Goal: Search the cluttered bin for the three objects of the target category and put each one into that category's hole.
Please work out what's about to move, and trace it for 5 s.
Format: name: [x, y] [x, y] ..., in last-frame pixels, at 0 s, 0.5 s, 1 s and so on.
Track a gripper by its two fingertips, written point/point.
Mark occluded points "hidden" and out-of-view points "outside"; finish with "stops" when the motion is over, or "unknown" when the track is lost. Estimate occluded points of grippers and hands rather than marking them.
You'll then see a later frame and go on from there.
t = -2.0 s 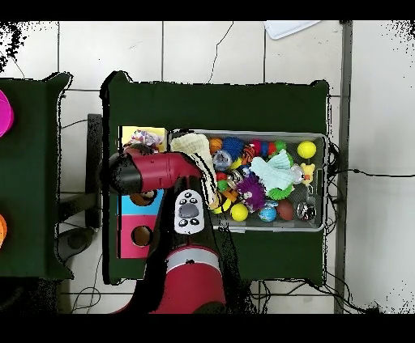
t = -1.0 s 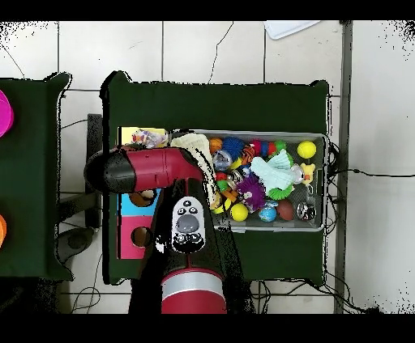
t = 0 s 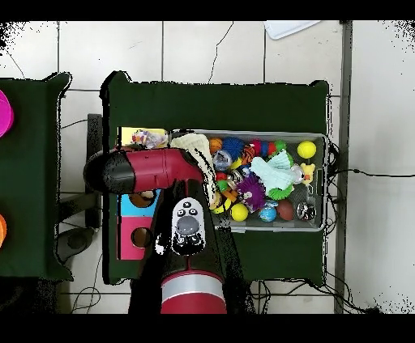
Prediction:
polka-dot cloth: [150, 140] [147, 139] [153, 131] [176, 112] [178, 115] [178, 116] [178, 116] [178, 116] [178, 116] hidden hidden
gripper: [140, 149]/[150, 150] [143, 148]/[143, 148] [137, 142]/[145, 143] [133, 140]/[147, 142] [133, 143]/[147, 144] [136, 142]/[150, 144] [149, 133]/[164, 135] [160, 119]/[175, 122] [163, 105]/[177, 108] [166, 95]/[180, 98] [178, 101]/[191, 103]

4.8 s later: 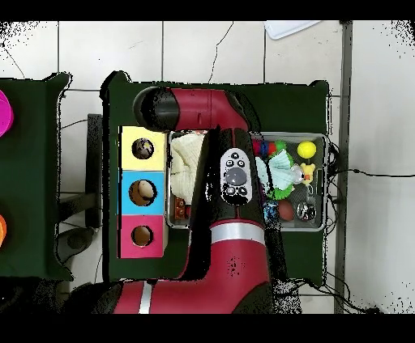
gripper: [170, 96]/[184, 99] [182, 103]/[195, 105] [187, 108]/[200, 110] [180, 111]/[192, 113] [177, 111]/[189, 113] [178, 115]/[189, 117] [178, 121]/[190, 123] [183, 123]/[185, 123] [184, 124]/[184, 124] [183, 123]/[183, 123] [181, 111]/[181, 111]

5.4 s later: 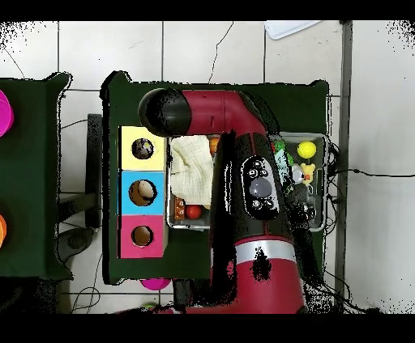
gripper: [178, 98]/[183, 99] [171, 98]/[185, 101] [165, 108]/[179, 109] [167, 118]/[180, 119] [171, 124]/[183, 124] [173, 123]/[185, 123] [180, 121]/[192, 122] [186, 124]/[199, 125] [186, 124]/[199, 125] [186, 124]/[198, 124] [184, 122]/[196, 122]

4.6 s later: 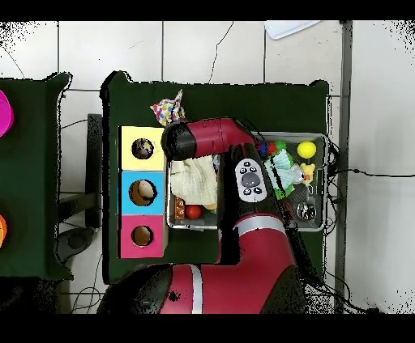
polka-dot cloth: [174, 116] [176, 114] [176, 114] [176, 114] [176, 114] [176, 114] [174, 115] [170, 118] [165, 118] [160, 116] [146, 119]
yellow plastic cup: hidden hidden hidden hidden hidden hidden hidden hidden hidden [17, 189] [36, 166]
gripper: [186, 124]/[198, 124] [184, 122]/[196, 122] [190, 120]/[190, 120] [188, 120]/[192, 120] [184, 120]/[196, 120] [190, 120]/[190, 120] [190, 121]/[190, 121] [184, 129]/[184, 129] [173, 128]/[173, 128] [155, 123]/[155, 123] [133, 119]/[133, 119]

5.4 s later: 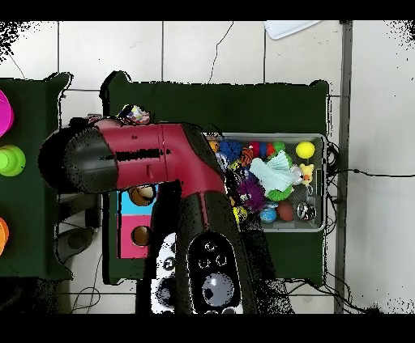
polka-dot cloth: [136, 122] [139, 138] [145, 150] [154, 153] [160, 150] [158, 148] [153, 146] [151, 139] [152, 133] [159, 129] [163, 123]
gripper: [124, 124]/[124, 124] [124, 143]/[124, 143] [134, 156]/[134, 156] [144, 156]/[144, 156] [149, 154]/[149, 154] [146, 152]/[146, 152] [139, 152]/[139, 152] [138, 144]/[138, 144] [143, 137]/[143, 137] [150, 132]/[150, 132] [153, 123]/[153, 123]

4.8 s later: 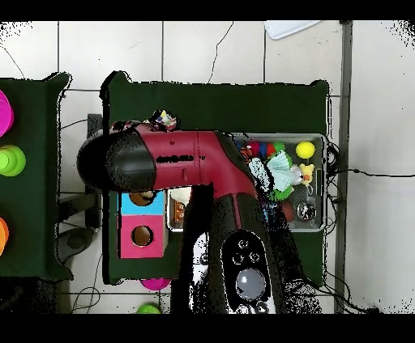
polka-dot cloth: [163, 126] [163, 120] [152, 122] [144, 134] [140, 142] [145, 143] [143, 143] [143, 143] [142, 145] [138, 146] [138, 146]
gripper: [153, 127]/[153, 127] [152, 120]/[152, 120] [142, 122]/[142, 122] [138, 138]/[138, 138] [146, 151]/[146, 151] [155, 152]/[155, 152] [156, 151]/[162, 151] [152, 151]/[167, 152] [157, 149]/[172, 150] [167, 156]/[183, 157] [164, 157]/[180, 159]

